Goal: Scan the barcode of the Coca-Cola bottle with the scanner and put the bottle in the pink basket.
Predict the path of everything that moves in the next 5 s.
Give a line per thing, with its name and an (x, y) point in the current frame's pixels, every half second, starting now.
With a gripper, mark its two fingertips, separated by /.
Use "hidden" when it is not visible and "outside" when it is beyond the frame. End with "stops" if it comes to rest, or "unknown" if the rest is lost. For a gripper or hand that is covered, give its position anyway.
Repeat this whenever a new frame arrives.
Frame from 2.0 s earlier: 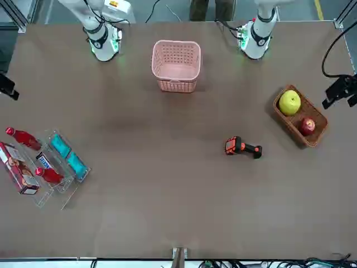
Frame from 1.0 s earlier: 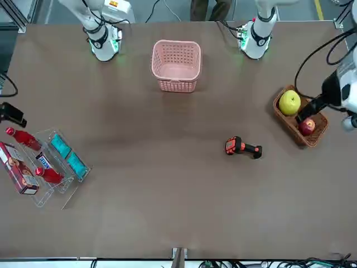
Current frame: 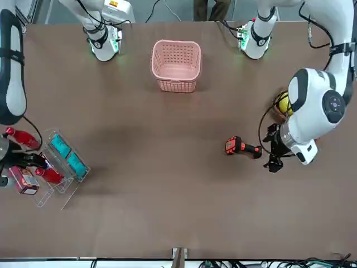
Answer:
red Coca-Cola bottle: (50, 175) (50, 175) (50, 175) (50, 175) (50, 175) (50, 175) (47, 170) (59, 165) (85, 160) (130, 152) (158, 146)
orange and black barcode scanner: (242, 147) (242, 147) (242, 147) (242, 147) (242, 147) (242, 147) (242, 147) (242, 146) (242, 145) (240, 144) (231, 143)
left gripper: (46, 160)/(45, 168) (48, 164)/(46, 173) (48, 166)/(45, 174) (47, 167)/(44, 175) (46, 167)/(44, 175) (45, 169)/(43, 175) (39, 163)/(37, 169) (50, 158)/(47, 164) (77, 152)/(75, 158) (124, 144)/(121, 149) (153, 138)/(149, 143)
right gripper: (267, 167)/(266, 140) (255, 168)/(252, 144) (248, 167)/(246, 146) (249, 162)/(247, 145) (247, 156)/(248, 144) (248, 153)/(249, 145) (248, 153)/(249, 145) (247, 152)/(249, 145) (247, 151)/(248, 143) (244, 151)/(245, 143) (236, 150)/(237, 142)

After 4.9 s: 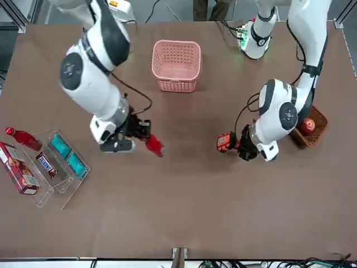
red Coca-Cola bottle: (154, 145) (170, 149) (179, 134) (186, 126) (185, 130) (182, 134) (181, 135) (181, 133) (176, 108) (173, 64) (178, 53)
orange and black barcode scanner: (233, 144) (224, 142) (221, 141) (217, 141) (216, 140) (217, 140) (218, 139) (217, 139) (216, 139) (224, 143) (237, 148)
left gripper: (150, 136)/(146, 141) (166, 141)/(162, 145) (173, 126)/(170, 131) (180, 117)/(177, 122) (178, 120)/(175, 125) (174, 124)/(171, 129) (173, 124)/(169, 129) (173, 123)/(170, 128) (170, 100)/(166, 105) (172, 53)/(167, 56) (179, 41)/(174, 43)
right gripper: (238, 151)/(239, 142) (229, 150)/(230, 142) (225, 150)/(226, 143) (220, 150)/(222, 143) (220, 150)/(222, 142) (221, 149)/(223, 141) (221, 149)/(223, 141) (220, 148)/(223, 140) (220, 148)/(222, 140) (230, 150)/(231, 142) (243, 152)/(243, 145)

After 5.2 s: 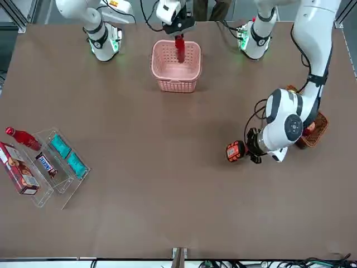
red Coca-Cola bottle: (180, 49) (183, 65) (180, 70) stops
left gripper: (182, 37)/(176, 38) (185, 54)/(179, 55) (182, 63)/(177, 64) (183, 64)/(177, 65) (179, 64)/(168, 66) (175, 64)/(159, 66) (162, 71)/(143, 73) (112, 98)/(92, 96) (69, 107)/(45, 106) (44, 96)/(19, 93) (26, 90)/(2, 86)
right gripper: (248, 154)/(248, 146) (250, 154)/(250, 146) (251, 154)/(251, 146) (250, 153)/(250, 145) (250, 155)/(250, 144) (250, 157)/(250, 144) (250, 160)/(251, 143) (265, 165)/(267, 146) (298, 164)/(306, 148) (324, 149)/(339, 139) (329, 133)/(351, 131)

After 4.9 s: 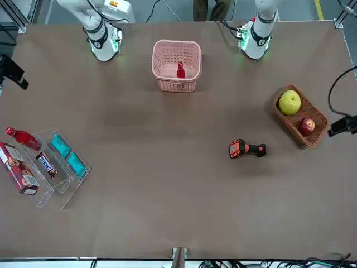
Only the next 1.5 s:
left gripper: (26, 89)/(2, 85) (27, 93)/(3, 90) (28, 98)/(3, 96) (30, 102)/(4, 102)
right gripper: (329, 135)/(351, 132) (326, 126)/(350, 124) (323, 118)/(349, 116) (320, 110)/(348, 108)

